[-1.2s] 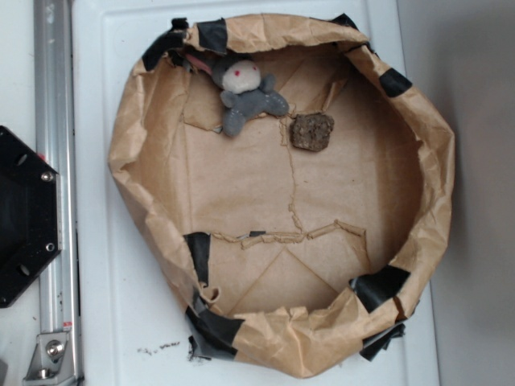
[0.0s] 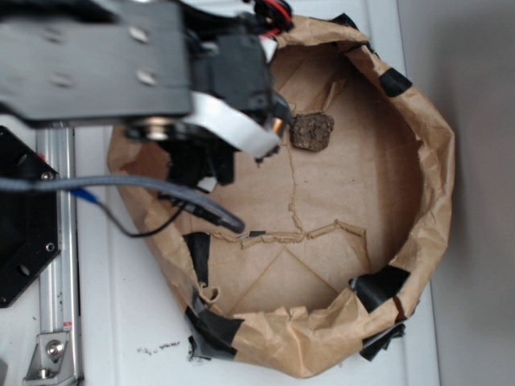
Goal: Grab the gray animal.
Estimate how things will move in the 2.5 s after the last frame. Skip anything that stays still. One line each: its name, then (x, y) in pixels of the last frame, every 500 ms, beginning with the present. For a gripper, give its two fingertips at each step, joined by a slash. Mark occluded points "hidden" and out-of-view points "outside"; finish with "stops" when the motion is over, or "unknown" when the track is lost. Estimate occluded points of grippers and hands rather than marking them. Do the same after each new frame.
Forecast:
gray plush bunny: hidden hidden (244, 88) (236, 123) (224, 182) (208, 191)
black robot gripper: (205, 161)/(237, 101) (215, 137)/(246, 87) (225, 113)/(255, 74) (231, 142)/(259, 102) (235, 207)/(259, 157) (229, 209)/(233, 157)

